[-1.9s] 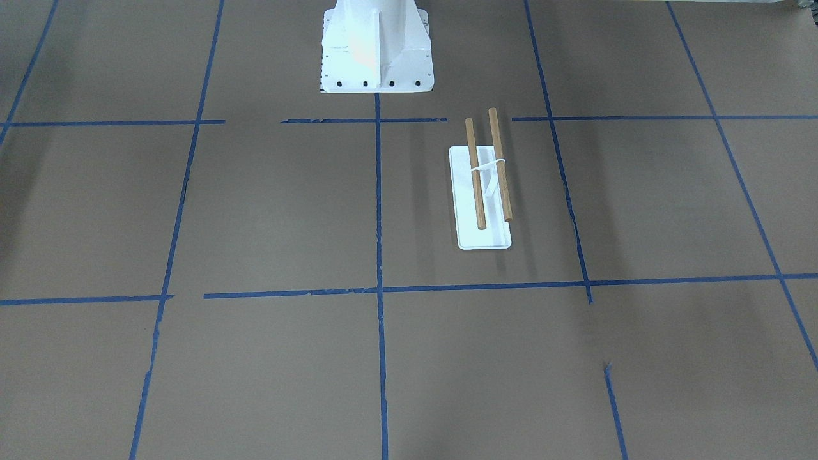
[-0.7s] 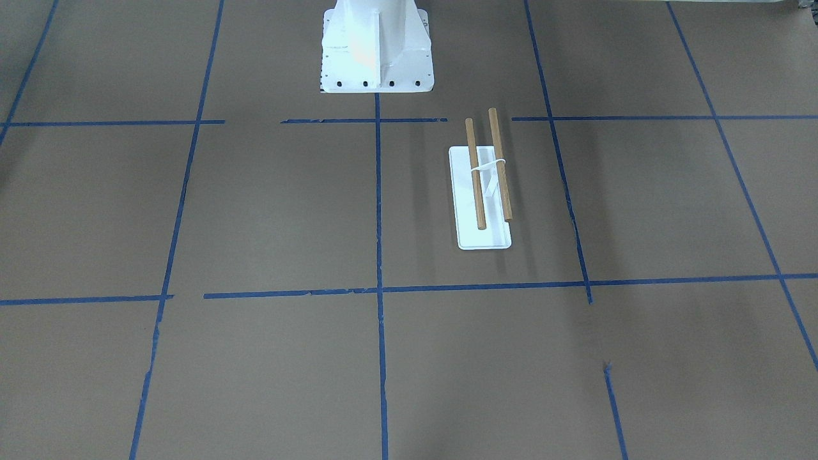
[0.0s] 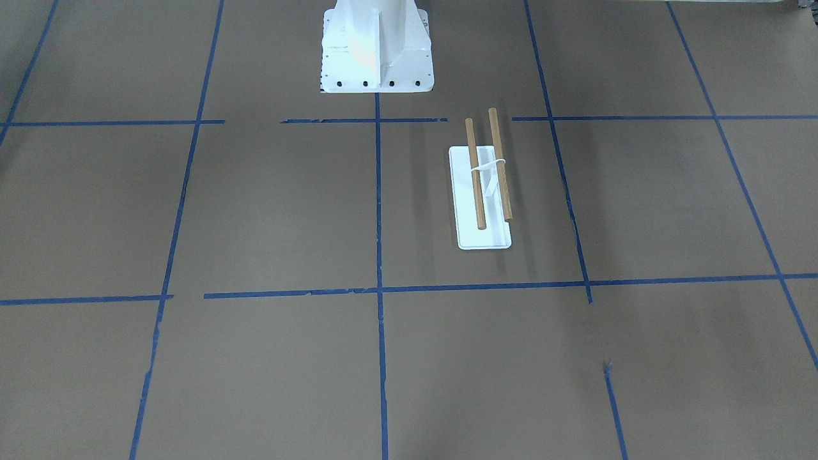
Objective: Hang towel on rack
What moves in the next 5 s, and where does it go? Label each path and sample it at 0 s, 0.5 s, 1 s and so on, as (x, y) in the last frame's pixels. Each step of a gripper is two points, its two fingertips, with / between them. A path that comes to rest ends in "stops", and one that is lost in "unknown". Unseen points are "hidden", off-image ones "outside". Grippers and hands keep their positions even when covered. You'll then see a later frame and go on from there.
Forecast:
purple towel: hidden hidden hidden hidden hidden hidden hidden (93, 261) (230, 205) (328, 160) (374, 129)
robot's left gripper: outside outside outside outside outside outside outside outside outside/(798, 206) (718, 220)/(707, 203) (565, 200)/(551, 187)
robot's right gripper: outside outside outside outside outside outside outside (105, 267)/(94, 271) (266, 207)/(256, 211) (341, 157)/(333, 162) (392, 121)/(385, 126)

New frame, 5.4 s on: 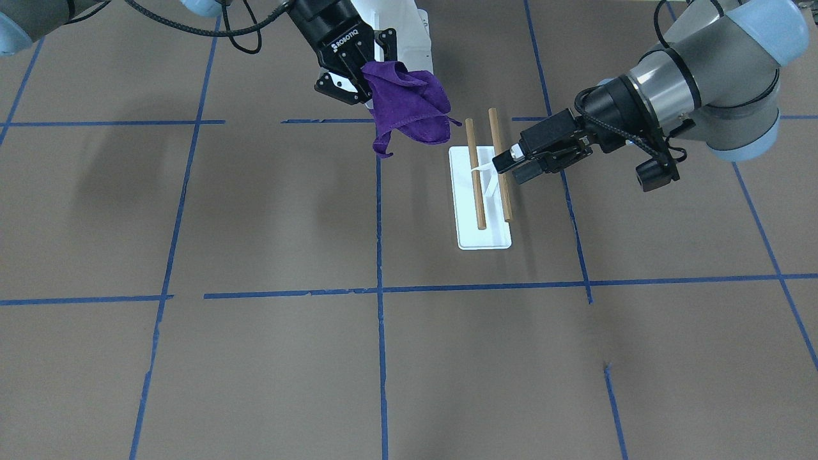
purple towel: (409, 105) (412, 99) (414, 96) (415, 96) (415, 95) (415, 90) (415, 120) (415, 150) (416, 148) (409, 123) (414, 116)
robot's left gripper: (515, 179)/(498, 168) (473, 151)/(451, 139) (454, 130)/(432, 117) (445, 126)/(425, 115) (432, 119)/(428, 117) (431, 116)/(431, 115) (434, 117)/(433, 117) (435, 116)/(434, 116) (426, 93)/(425, 93) (411, 55)/(410, 54) (412, 35)/(412, 34)
robot's right gripper: (399, 114)/(392, 120) (405, 109)/(398, 114) (408, 106)/(401, 111) (408, 105)/(402, 110) (408, 105)/(402, 111) (412, 97)/(400, 107) (415, 72)/(369, 111) (336, 47)/(290, 86) (213, 65)/(160, 103) (51, 144)/outside outside

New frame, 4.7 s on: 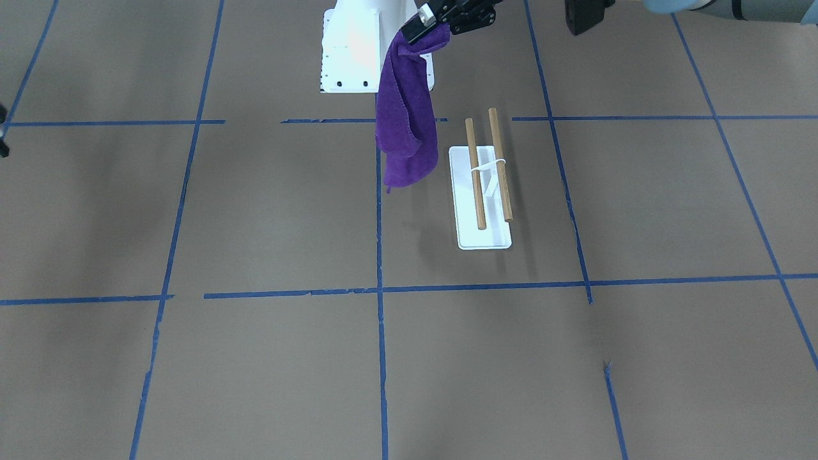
purple towel: (405, 110) (419, 120) (433, 130) (447, 140) (474, 156) (493, 170) (491, 175) (479, 176) stops
robot's left gripper: (410, 42)/(410, 41) (416, 40)/(415, 40) (435, 69)/(434, 69) (467, 85)/(466, 85) (532, 111)/(531, 112) (576, 145)/(575, 145) (587, 160)/(574, 170) (612, 141)/(570, 164) (666, 152)/(610, 173) (744, 172)/(676, 181) outside/(772, 195)

